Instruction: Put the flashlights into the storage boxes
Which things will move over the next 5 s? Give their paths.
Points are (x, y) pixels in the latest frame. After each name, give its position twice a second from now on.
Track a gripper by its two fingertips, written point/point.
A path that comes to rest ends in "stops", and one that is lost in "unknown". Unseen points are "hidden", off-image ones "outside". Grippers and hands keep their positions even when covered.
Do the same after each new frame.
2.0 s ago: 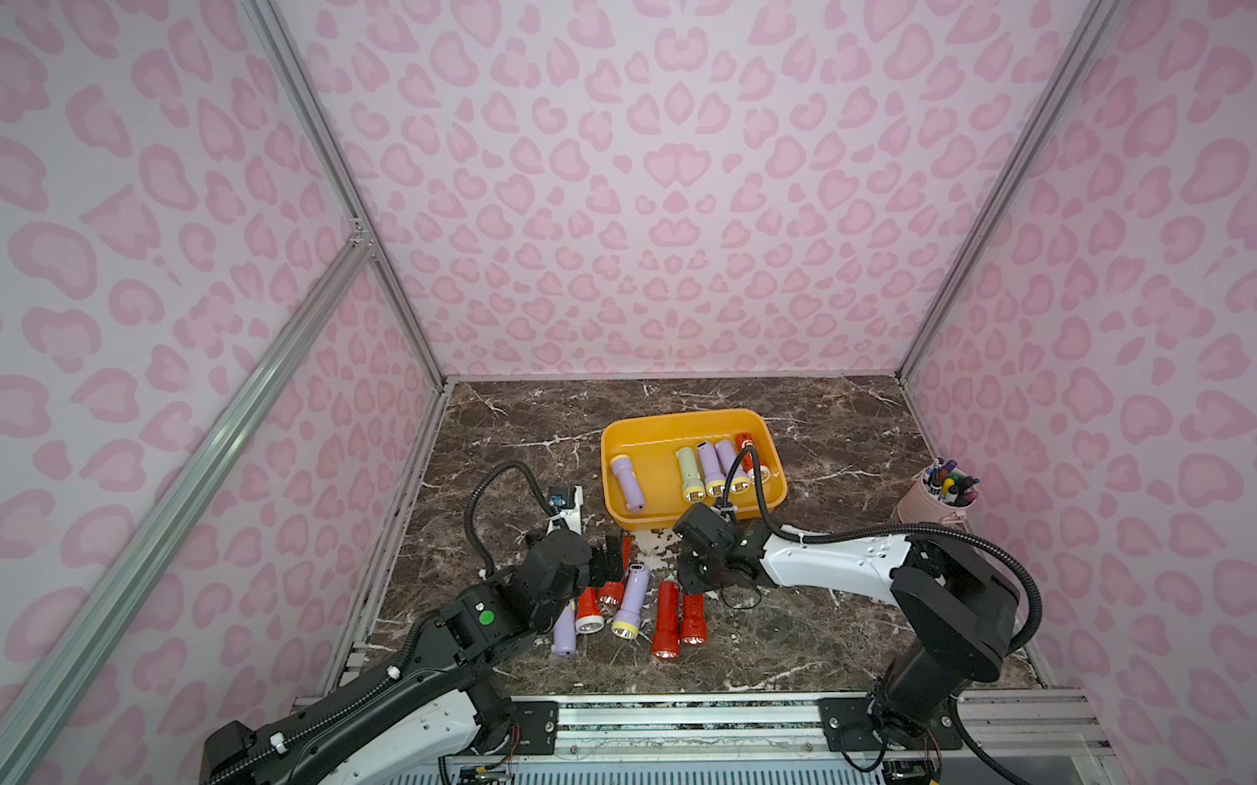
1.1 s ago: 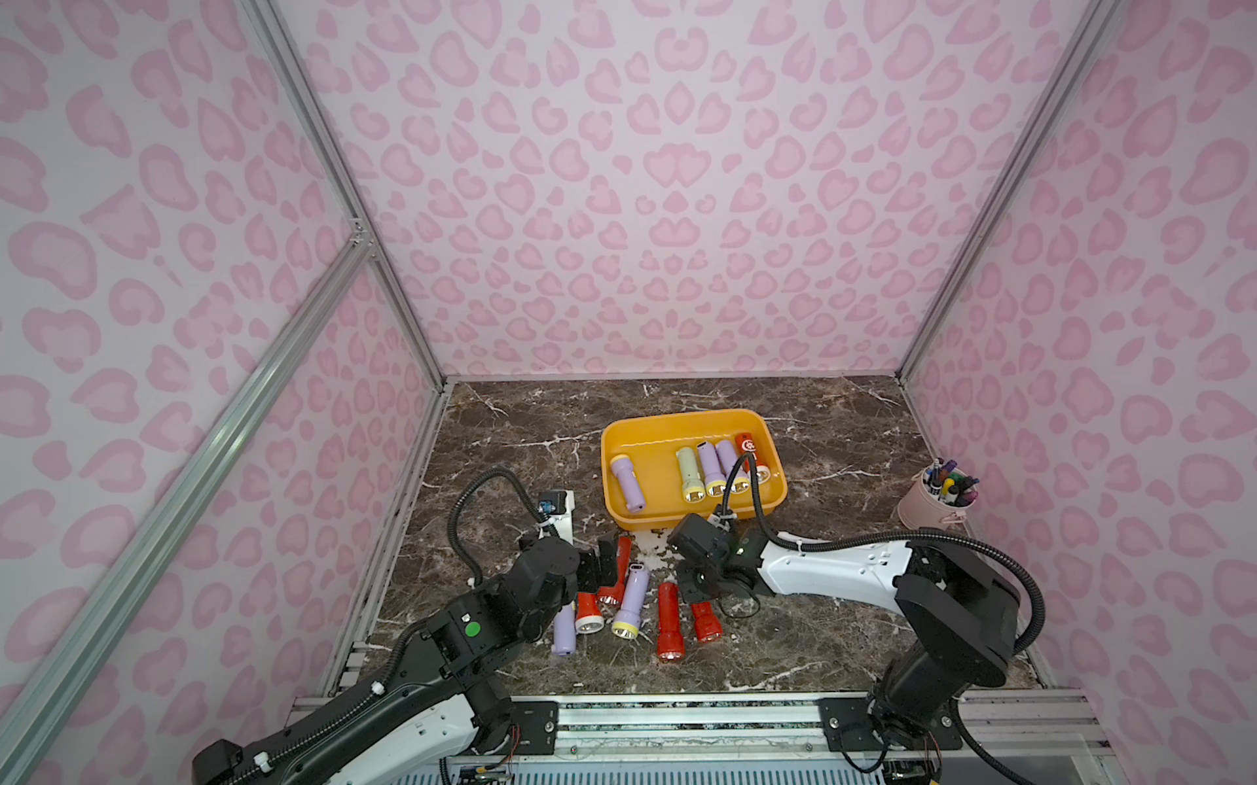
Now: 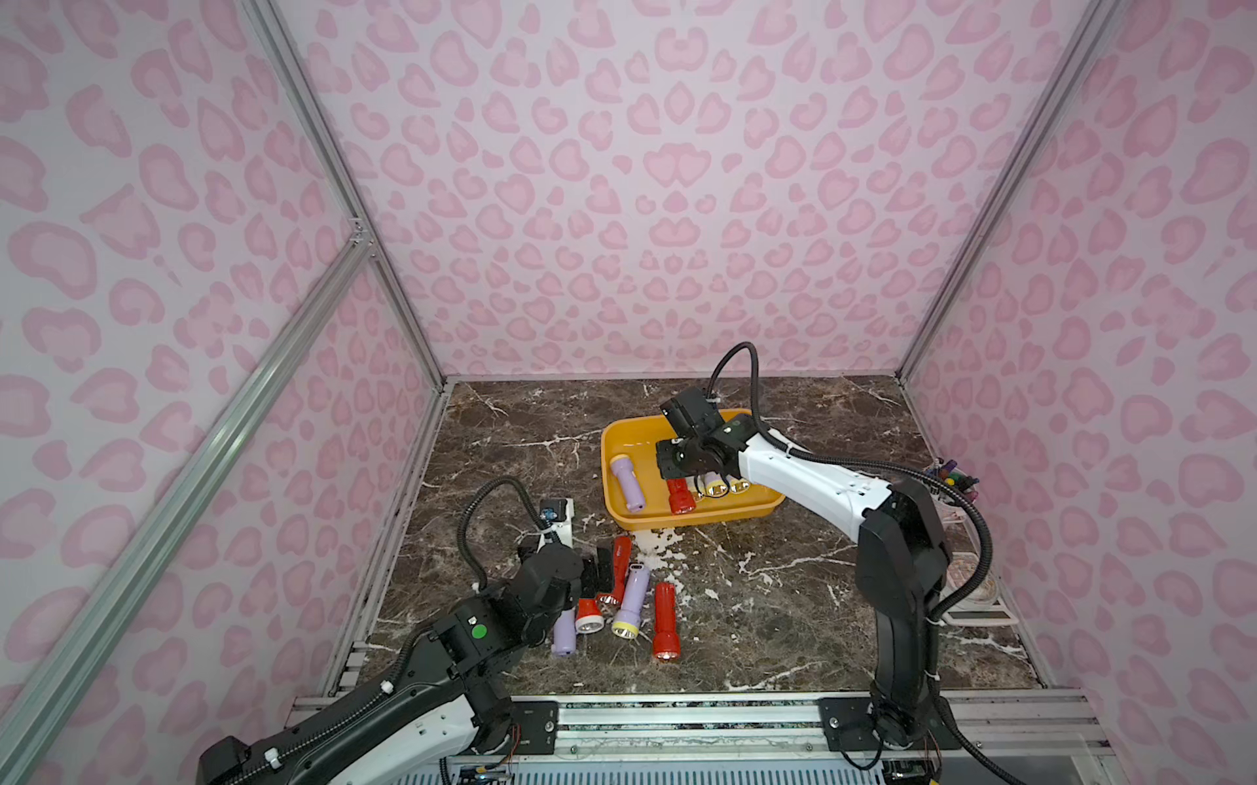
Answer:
red flashlight: (666, 620) (666, 620) (666, 620) (666, 620) (666, 620) (666, 620) (666, 620) (668, 621) (674, 621) (680, 616) (687, 601)
robot's left gripper: (558, 537)/(612, 540) (556, 535)/(611, 539) (558, 534)/(612, 538) (579, 511)/(634, 517) (614, 517)/(661, 523) (657, 583)/(702, 595) (658, 598)/(693, 603) (660, 604)/(695, 607) (662, 604)/(688, 605) (672, 590)/(692, 591) (681, 572)/(703, 574)
robot's right gripper: (658, 463)/(674, 461) (653, 455)/(667, 453) (653, 466)/(669, 464) (653, 447)/(676, 444) (716, 519)/(745, 513) (744, 544)/(792, 536) (756, 556)/(803, 548) (758, 555)/(804, 548) (753, 563)/(797, 556) (757, 580)/(800, 575) (757, 577)/(800, 573)

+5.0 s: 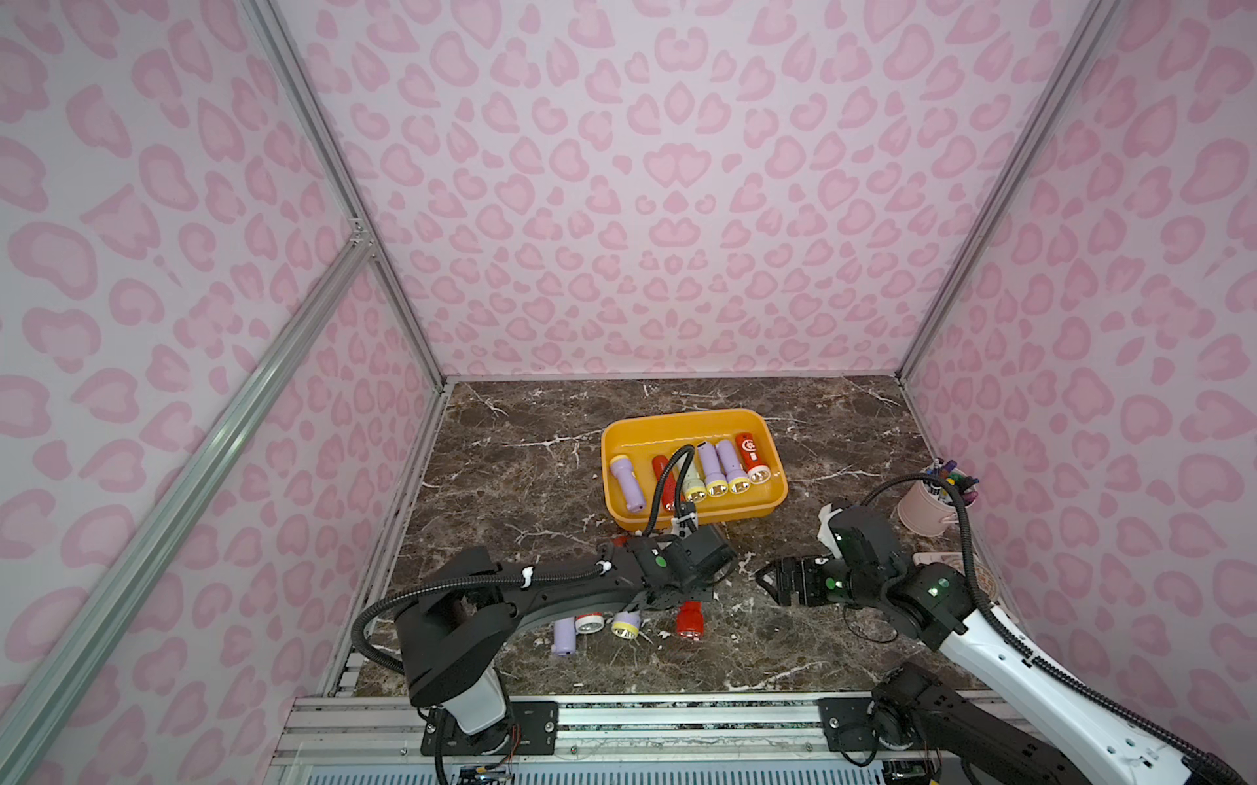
red flashlight: (687, 601) (665, 540) (644, 479) (646, 473) (649, 483) stops
purple flashlight with yellow rim: (631, 602) (631, 602) (631, 602) (631, 602) (631, 602) (631, 602) (631, 602) (631, 602) (631, 602) (634, 601) (645, 578)
robot's left gripper: (681, 572)/(703, 574) (649, 518)/(670, 517) (628, 437)/(648, 434) (637, 452)/(654, 449) (639, 464)/(656, 460) (643, 458)/(664, 454) (649, 452)/(671, 449) (639, 539)/(661, 540) (629, 570)/(651, 573) (634, 579)/(654, 582) (645, 567)/(665, 570)
robot's right gripper: (757, 577)/(800, 573) (752, 571)/(795, 567) (739, 556)/(781, 550) (736, 548)/(778, 544) (736, 547)/(778, 542) (746, 545)/(788, 539) (755, 545)/(798, 541) (748, 559)/(792, 551) (744, 572)/(789, 564) (749, 578)/(795, 570) (754, 575)/(800, 566)

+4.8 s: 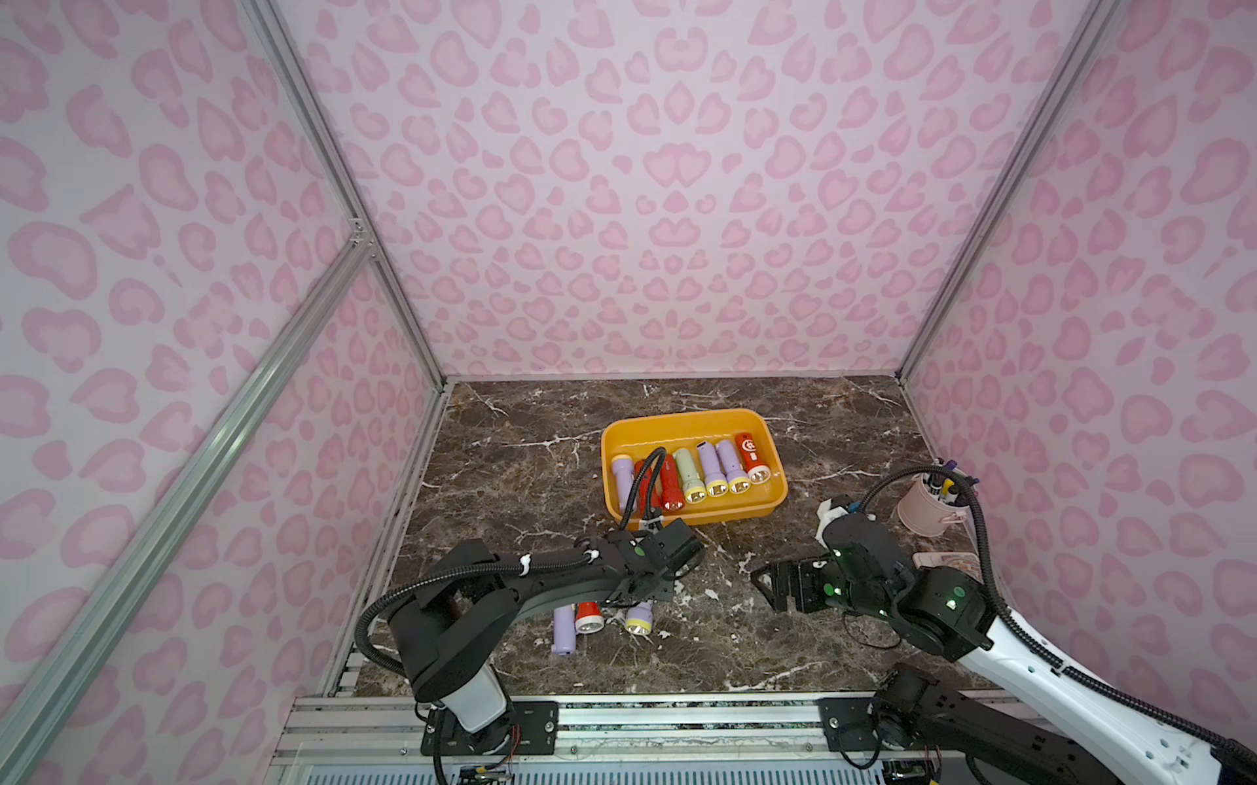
purple flashlight with yellow rim: (640, 599) (654, 537) (660, 499) (663, 474) stops
robot's left gripper: (639, 576)/(658, 579) (656, 516)/(677, 520) (641, 441)/(660, 442) (657, 451)/(674, 450) (653, 462)/(670, 460) (656, 457)/(671, 456) (626, 478)/(646, 476) (588, 547)/(620, 546) (598, 551)/(630, 554) (603, 543)/(632, 545) (616, 539)/(631, 540)
robot's right gripper: (752, 577)/(798, 569) (752, 570)/(798, 559) (745, 548)/(792, 537) (740, 538)/(786, 531) (739, 538)/(783, 531) (743, 536)/(788, 528) (745, 548)/(789, 539) (715, 615)/(758, 594) (729, 612)/(774, 593) (750, 591)/(796, 582) (724, 591)/(769, 579)

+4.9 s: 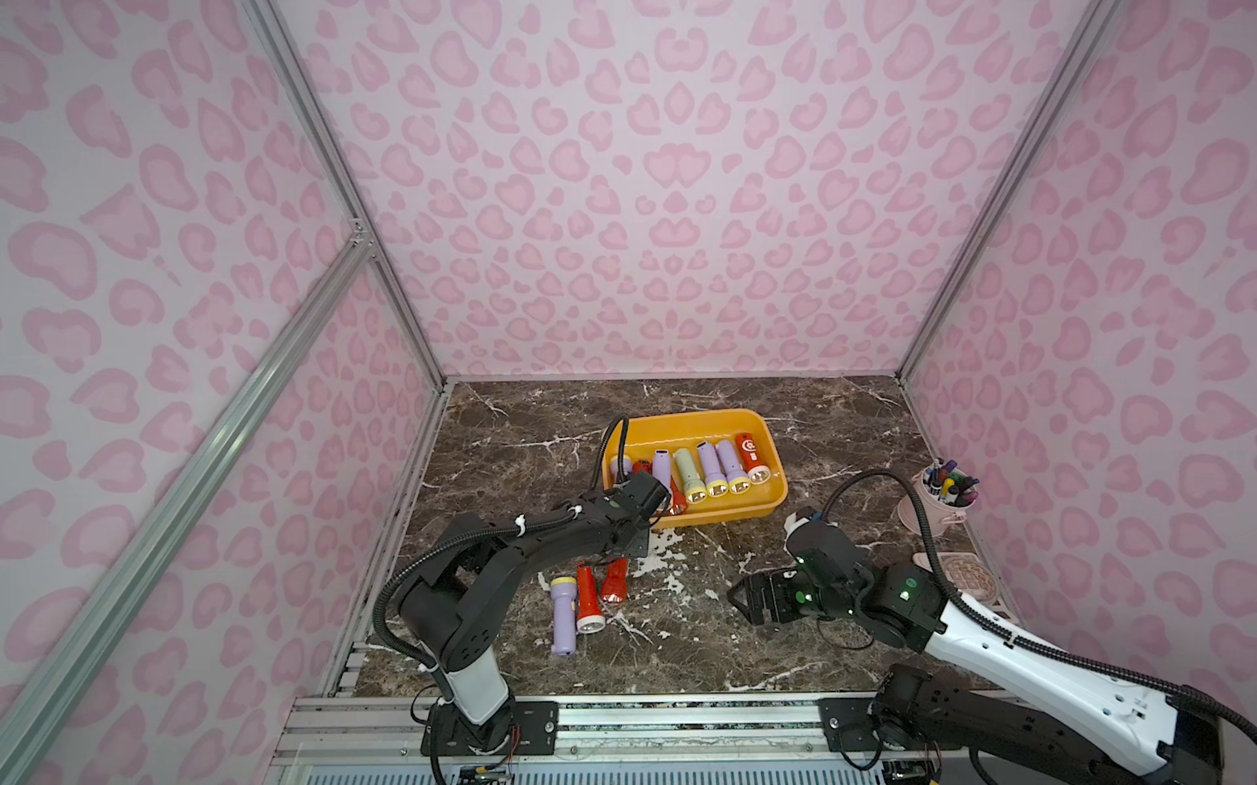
red flashlight: (617, 569) (617, 569) (624, 546) (634, 485) stops
red flashlight with white rim: (587, 599) (591, 597) (597, 597) (614, 591) stops
robot's left gripper: (616, 541)/(630, 542) (617, 535)/(634, 536) (618, 508)/(636, 509) (628, 449)/(645, 449) (629, 454)/(645, 454) (629, 460)/(645, 459) (623, 450)/(650, 449) (606, 474)/(636, 472) (602, 551)/(630, 550) (603, 561)/(632, 560) (604, 568)/(631, 568)
robot's right gripper: (729, 595)/(774, 584) (722, 589)/(766, 576) (726, 585)/(769, 572) (733, 570)/(777, 560) (738, 560)/(782, 554) (738, 560)/(781, 554) (739, 558)/(782, 552) (741, 562)/(783, 555) (731, 611)/(772, 593) (735, 624)/(778, 608) (736, 624)/(780, 608)

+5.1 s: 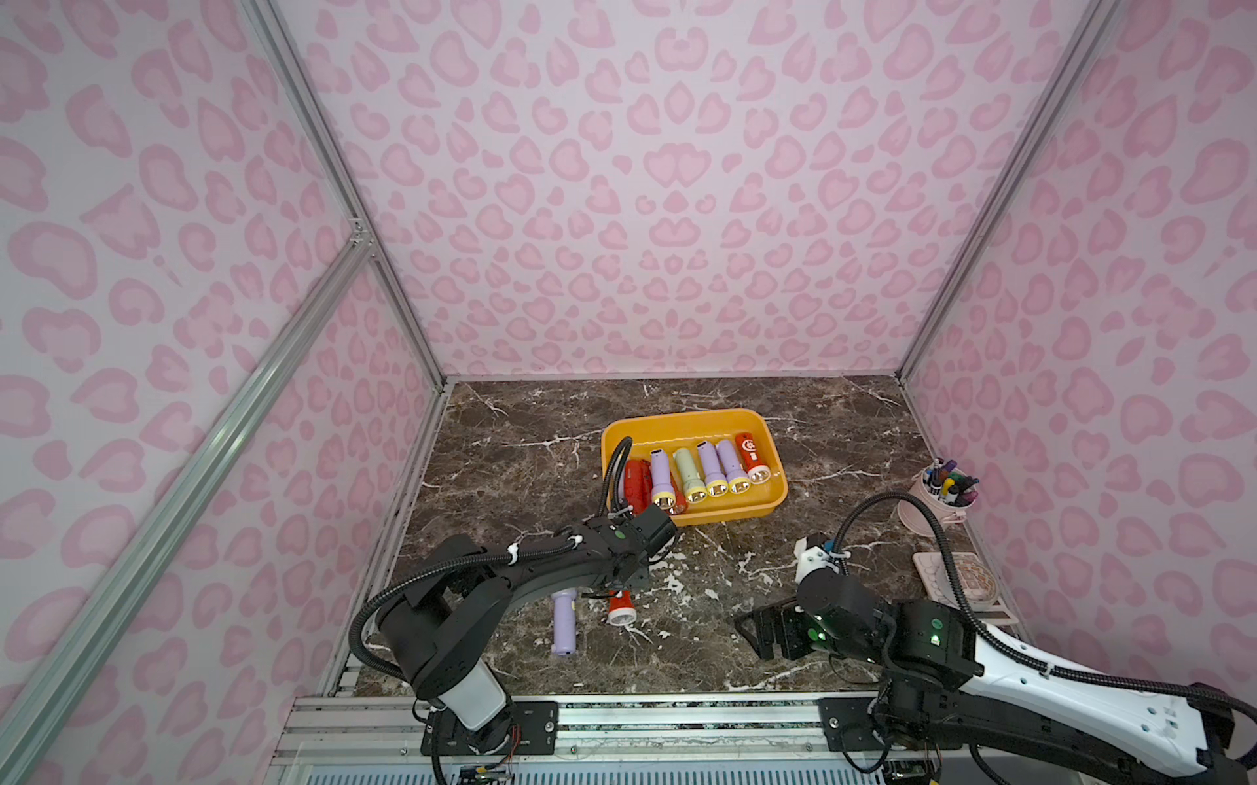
red flashlight with white rim: (619, 591) (620, 587) (629, 573) (668, 511) (684, 470) (685, 473) (685, 475) (685, 485) stops
robot's left gripper: (606, 571)/(632, 571) (616, 570)/(632, 570) (619, 558)/(638, 558) (661, 489)/(681, 489) (676, 451)/(694, 450) (681, 459)/(697, 458) (682, 462)/(698, 461) (679, 458)/(703, 457) (657, 448)/(684, 446) (566, 544)/(595, 540) (551, 596)/(579, 591)
robot's right gripper: (736, 624)/(780, 608) (732, 629)/(776, 613) (732, 626)/(775, 609) (748, 613)/(791, 599) (756, 596)/(799, 588) (747, 552)/(791, 548) (737, 535)/(779, 531) (743, 535)/(785, 531) (751, 543)/(793, 539) (720, 585)/(762, 569) (712, 609)/(755, 590)

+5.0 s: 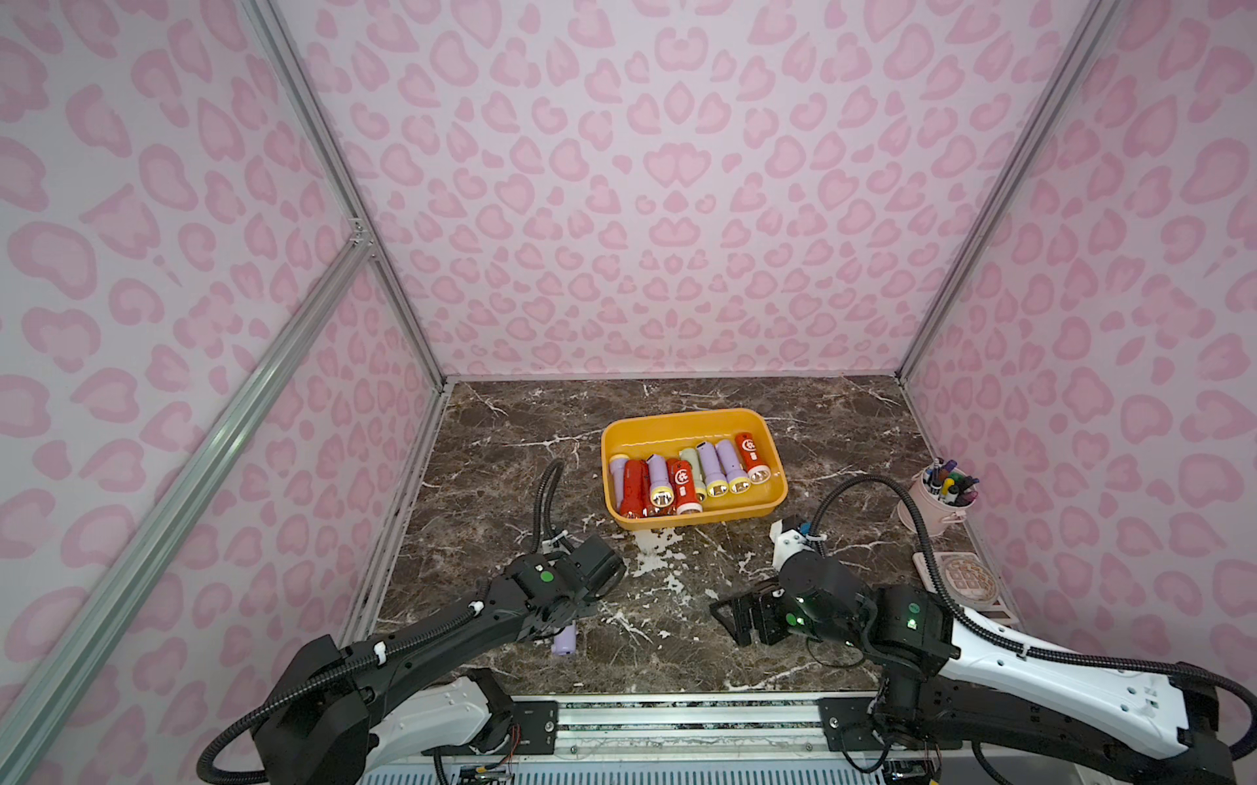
purple flashlight with yellow rim: (564, 614) hidden hidden hidden hidden hidden (710, 470) stops
robot's left gripper: (551, 598)/(579, 593) (556, 622)/(584, 618) (558, 626)/(581, 622) (597, 587)/(619, 585) (670, 500)/(691, 501) (710, 463)/(729, 464) (705, 475)/(723, 475) (703, 473)/(730, 473) (697, 455)/(747, 455) (593, 480)/(646, 481) (505, 500)/(558, 490)
robot's right gripper: (712, 609)/(755, 590) (716, 614)/(759, 595) (719, 611)/(762, 593) (736, 592)/(780, 579) (759, 576)/(803, 569) (769, 563)/(812, 563) (768, 558)/(809, 560) (768, 558)/(809, 560) (770, 551)/(811, 553) (772, 547)/(816, 549) (785, 512)/(836, 516)

